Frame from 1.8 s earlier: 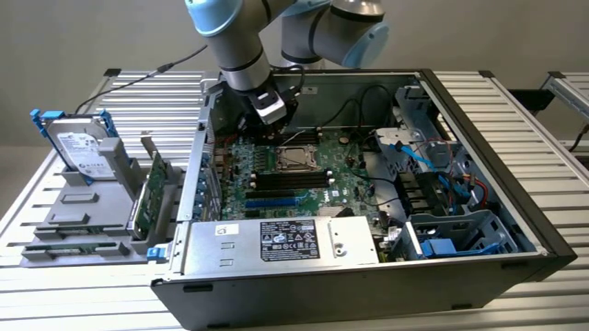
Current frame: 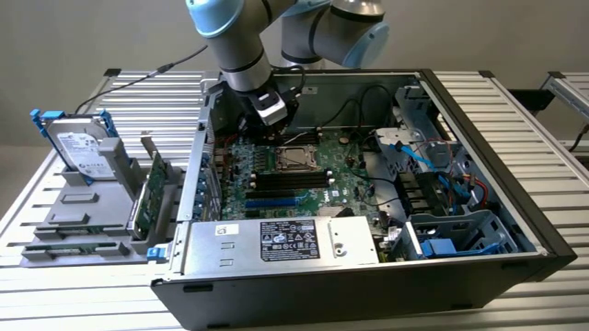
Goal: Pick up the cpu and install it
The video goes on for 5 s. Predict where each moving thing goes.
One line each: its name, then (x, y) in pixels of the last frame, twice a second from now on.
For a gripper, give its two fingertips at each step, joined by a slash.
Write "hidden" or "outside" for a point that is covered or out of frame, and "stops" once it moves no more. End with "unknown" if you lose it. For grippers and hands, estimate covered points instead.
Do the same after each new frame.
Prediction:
gripper: (280, 142)/(280, 142) (281, 143)/(281, 143) (282, 144)/(283, 144) (284, 144)/(284, 144) (285, 144)/(285, 144) (286, 144)/(287, 144) (288, 144)/(288, 144) (289, 144)/(289, 144) stops

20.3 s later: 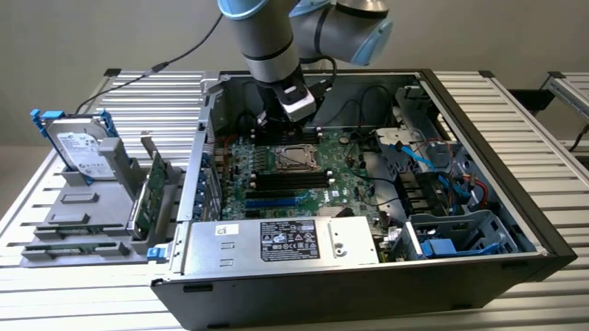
gripper: (299, 139)/(300, 138) (299, 141)/(299, 141) (297, 144)/(298, 144) (294, 147)/(295, 147) (292, 149)/(292, 149) (291, 147)/(292, 147) (292, 150)/(292, 150) (292, 153)/(293, 153) (291, 156)/(291, 156) (285, 158)/(286, 158) (280, 158)/(281, 158)

